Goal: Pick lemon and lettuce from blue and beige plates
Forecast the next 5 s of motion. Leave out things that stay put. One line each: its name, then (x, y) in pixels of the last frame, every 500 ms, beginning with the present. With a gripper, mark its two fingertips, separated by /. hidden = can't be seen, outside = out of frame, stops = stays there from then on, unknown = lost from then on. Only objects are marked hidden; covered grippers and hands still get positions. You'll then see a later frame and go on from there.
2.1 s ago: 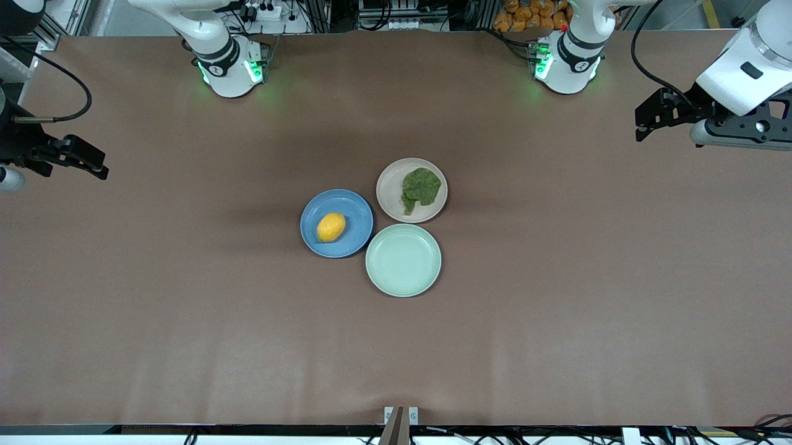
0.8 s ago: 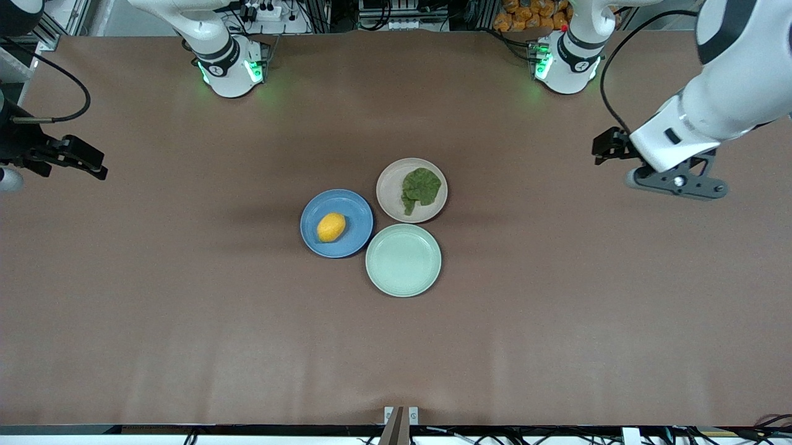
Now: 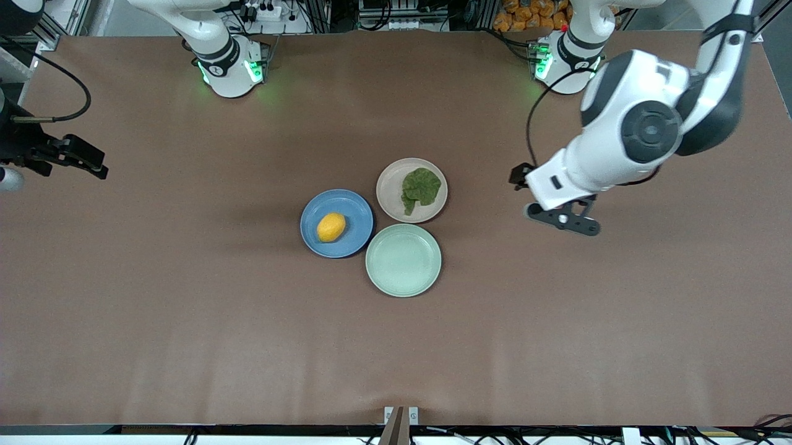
green lettuce leaf: (421, 189) (421, 189) hidden (421, 189) (421, 189) (421, 189) (421, 189) (421, 192) (441, 201) hidden (547, 262)
robot's left gripper: (518, 187)/(558, 199) (442, 180)/(479, 187) (415, 181)/(449, 184) (403, 184)/(434, 186) (400, 187)/(430, 189) (404, 189)/(425, 190) (412, 191)/(413, 191) (410, 192)/(412, 192) (435, 211)/(436, 211) (499, 252)/(501, 252) (540, 270)/(542, 270)
robot's right gripper: (53, 172)/(104, 174) (79, 171)/(130, 170) (99, 174)/(149, 171) (143, 191)/(187, 186) (153, 195)/(196, 191) (175, 207)/(215, 212) (220, 217)/(254, 228) (269, 217)/(300, 232) (294, 222)/(323, 237) (311, 222)/(338, 237) (323, 220)/(349, 235)

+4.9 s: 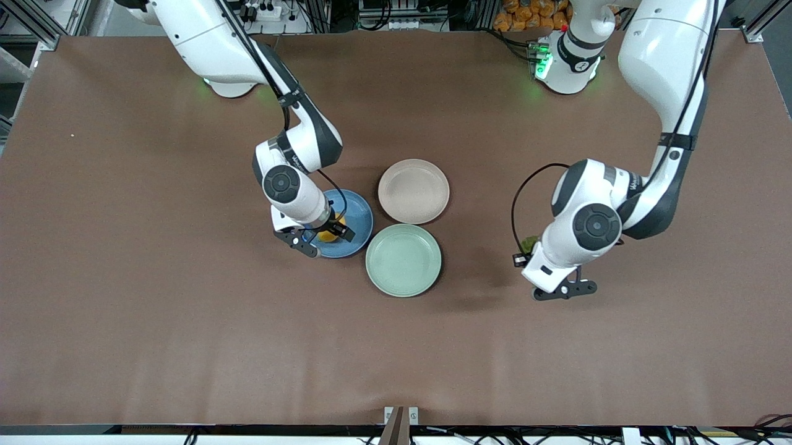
yellow lemon: (330, 227) (330, 227) (308, 228) (277, 230) (245, 231) (208, 231) (191, 232) stops
green lettuce leaf: (542, 253) (560, 284) (562, 295) (558, 298) (553, 301) stops
robot's left gripper: (532, 265)/(534, 264) (554, 293)/(555, 292) (552, 302)/(575, 301) (550, 285)/(586, 283) (546, 249)/(580, 246) (557, 217)/(592, 213) (559, 202)/(594, 197) (572, 197)/(610, 195) (593, 165)/(636, 166) (621, 135)/(673, 138) (633, 127)/(688, 130)
robot's right gripper: (321, 221)/(347, 236) (325, 220)/(349, 234) (326, 222)/(343, 230) (303, 219)/(321, 226) (248, 226)/(268, 231) (207, 226)/(228, 228) (190, 228)/(211, 230) (188, 227)/(208, 227) (169, 226)/(188, 226) (179, 228)/(198, 227) (187, 230)/(205, 229)

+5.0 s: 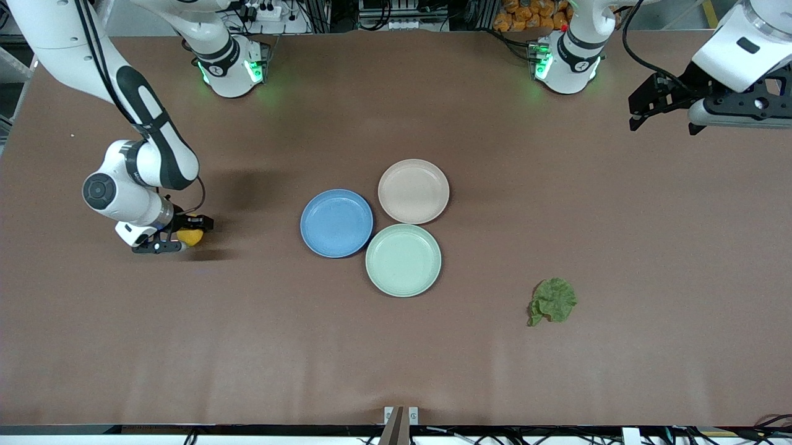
robot's left gripper: (633, 127)/(688, 131) (634, 127)/(689, 131) (636, 125)/(691, 129) (636, 127)/(691, 132) (637, 130)/(692, 136) (644, 133)/(699, 138) (637, 150)/(690, 153) (649, 146)/(704, 149) (663, 148)/(721, 150) stops
robot's right gripper: (188, 230)/(206, 229) (188, 231)/(206, 229) (183, 230)/(211, 228) (169, 231)/(200, 228) (143, 221)/(177, 217) (112, 212)/(150, 208) (66, 189)/(110, 188) (54, 176)/(101, 174) (50, 167)/(97, 165) (49, 166)/(97, 164) (46, 172)/(94, 170)

